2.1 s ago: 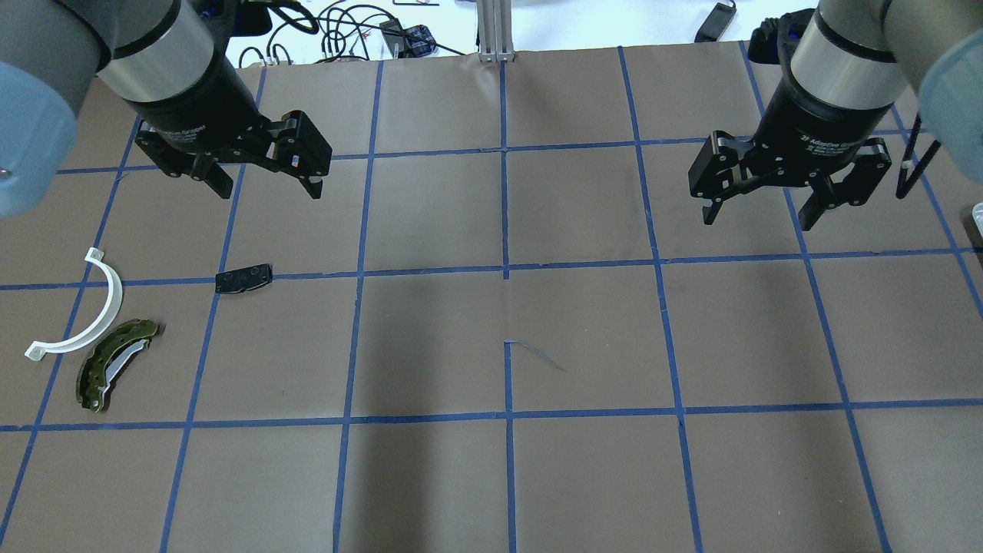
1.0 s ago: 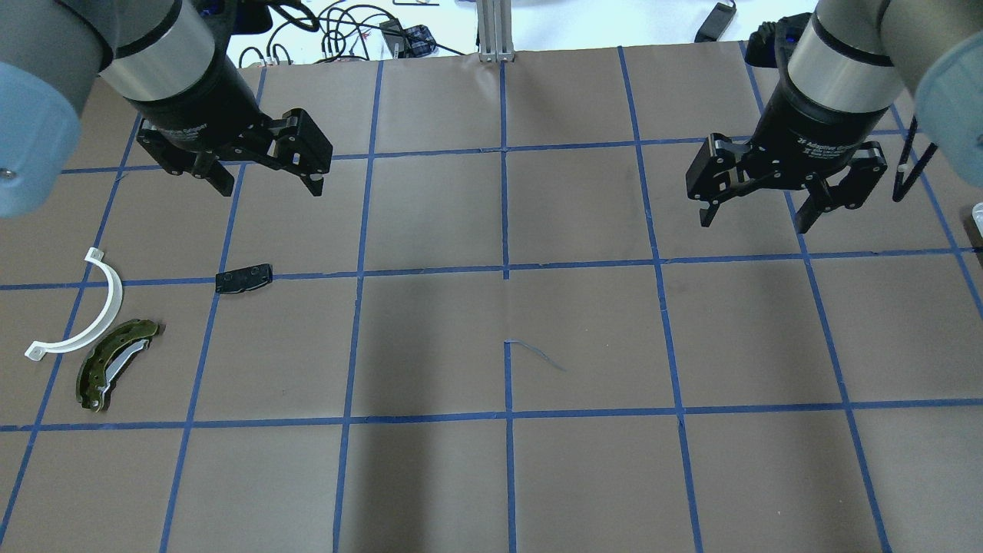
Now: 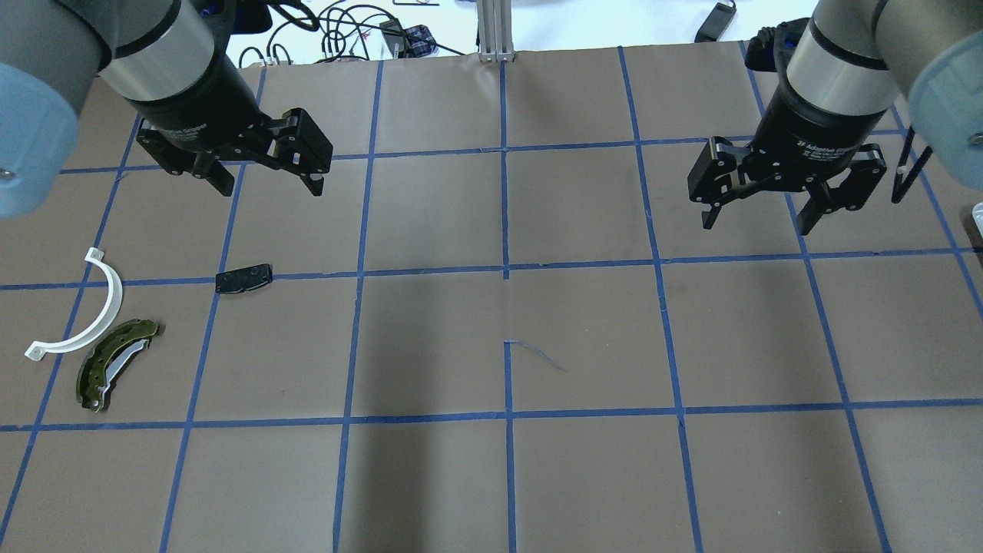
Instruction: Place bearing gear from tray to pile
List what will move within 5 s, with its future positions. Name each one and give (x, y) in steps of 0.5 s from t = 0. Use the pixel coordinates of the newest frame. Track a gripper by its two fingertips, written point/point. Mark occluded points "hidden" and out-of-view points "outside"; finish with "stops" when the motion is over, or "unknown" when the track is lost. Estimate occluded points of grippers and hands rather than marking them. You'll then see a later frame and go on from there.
robot's right gripper: (709, 223)/(797, 229) (721, 217)/(809, 223) (805, 205)/(891, 207) (933, 204)/outside outside outside outside outside outside outside outside

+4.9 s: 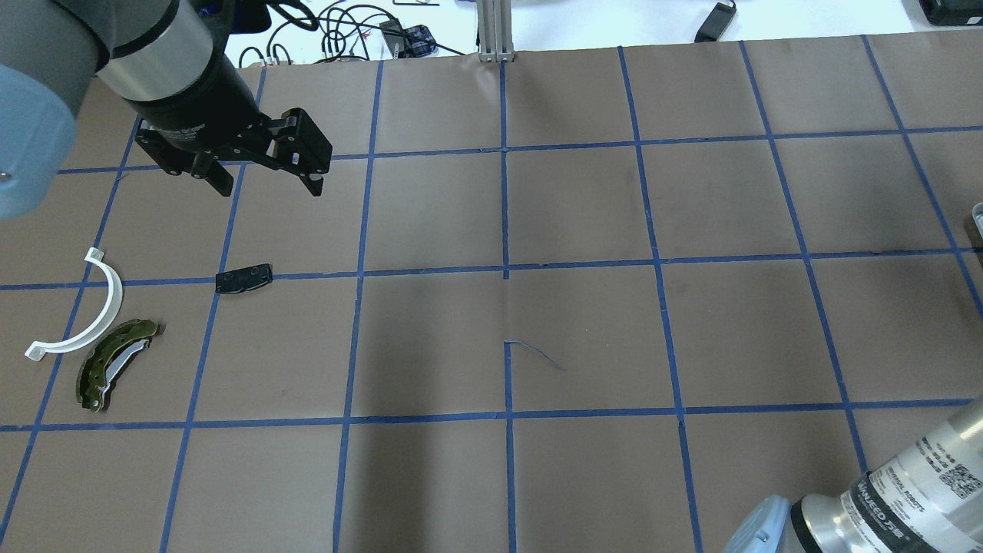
small black bearing gear: hidden hidden hidden hidden hidden (836, 159) (661, 184) (552, 224) (506, 269) (484, 305) (471, 323)
robot's right gripper: outside outside outside outside (981, 146)/outside (833, 150)/(846, 151) (650, 174)/(662, 176) (539, 225)/(550, 226) (498, 274)/(507, 274) (482, 307)/(490, 306) (470, 320)/(478, 320)

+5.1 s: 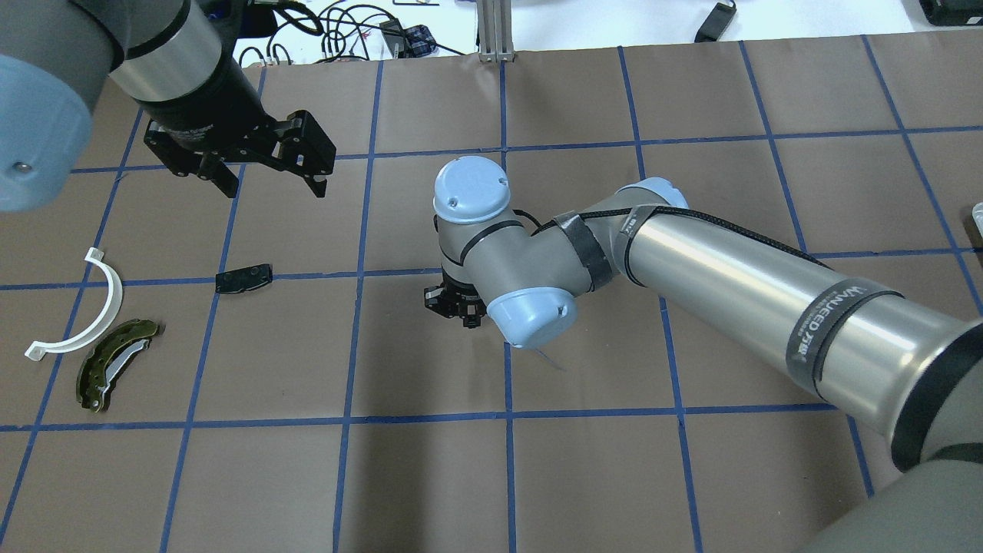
small black bearing gear: (470, 324) (469, 328) (468, 333) (468, 333) (468, 333) (468, 333) (461, 328) (409, 318) (306, 308) (243, 321) (227, 340)
robot's left gripper: (239, 192)/(320, 190) (262, 218)/(335, 215) (306, 273)/(366, 272) (346, 309)/(402, 308) (425, 321)/(480, 318) (445, 331)/(496, 331) (465, 332)/(475, 332) (419, 313)/(427, 313) (305, 307)/(314, 307) (237, 322)/(245, 323) (225, 338)/(234, 339)
robot's right gripper: (469, 321)/(478, 321) (461, 321)/(481, 321) (469, 302)/(527, 299) (595, 297)/(656, 283) (770, 277)/(833, 262) (919, 284)/outside outside outside outside outside outside

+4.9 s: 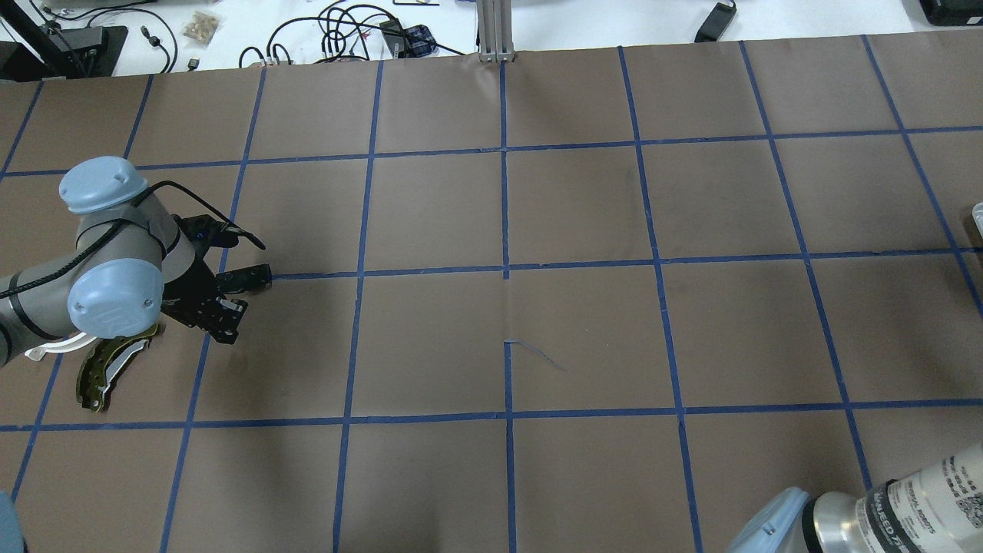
small black bearing gear: hidden hidden hidden hidden hidden hidden (708, 227) (575, 262) (496, 295) (477, 312) (467, 320)
robot's left gripper: (225, 338)/(233, 339) (204, 315)/(246, 321) (194, 242)/(255, 251) (250, 206)/(324, 213) (246, 155)/(325, 161) (235, 177)/(316, 182) (230, 180)/(312, 186) (231, 180)/(312, 186) (230, 181)/(312, 187) (232, 181)/(313, 187) (239, 187)/(318, 192)
robot's right gripper: outside outside outside outside outside (890, 213)/(904, 211) (712, 221)/(728, 221) (562, 257)/(577, 259) (492, 291)/(506, 293) (465, 313)/(479, 314) (458, 315)/(485, 316)

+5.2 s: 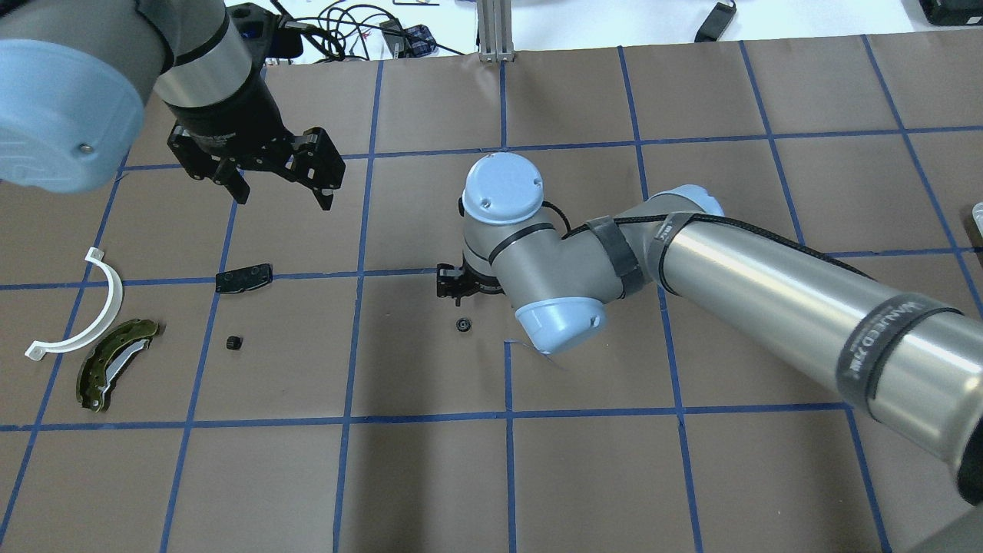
small black bearing gear: (462, 324) (462, 324) (462, 324) (462, 324) (462, 324) (462, 324) (440, 309) (399, 291) (287, 285) (237, 300) (200, 327)
robot's left gripper: (248, 198)/(325, 203) (297, 241)/(362, 244) (386, 281)/(445, 281) (429, 317)/(484, 317) (436, 321)/(488, 321) (453, 326)/(481, 326) (457, 320)/(475, 319) (394, 290)/(412, 288) (287, 287)/(305, 287) (222, 314)/(238, 317) (194, 328)/(209, 332)
robot's right gripper: (464, 302)/(509, 304) (563, 259)/(624, 252) (668, 242)/(737, 238) (699, 232)/(780, 229) (700, 228)/(782, 225) (699, 233)/(780, 229) (703, 223)/(785, 220) stops

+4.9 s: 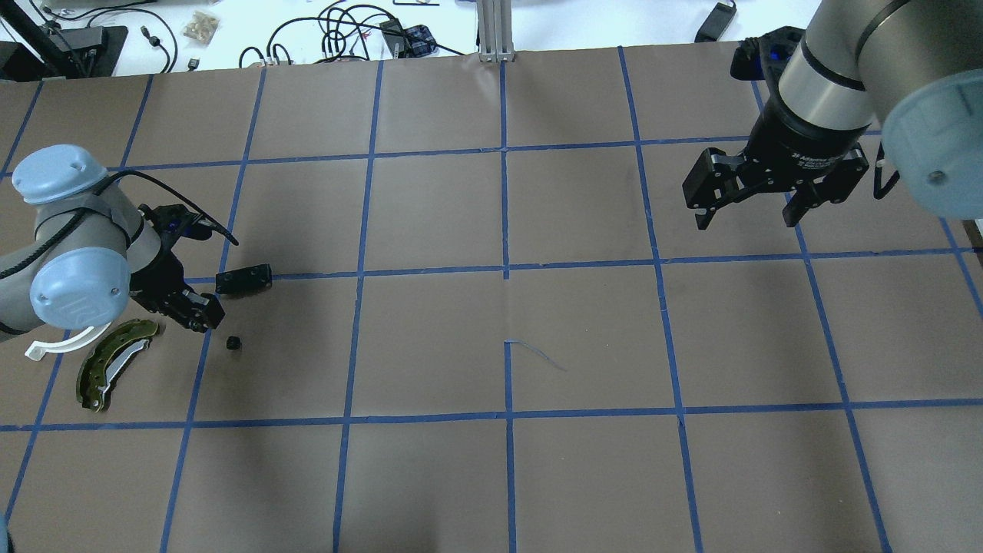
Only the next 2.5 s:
small black bearing gear: (200, 326) (203, 334) (212, 347) stops
robot's left gripper: (195, 326)/(211, 330) (196, 333)/(212, 337) (184, 324)/(221, 333) (179, 295)/(232, 304) (206, 248)/(278, 250) (245, 200)/(327, 199)

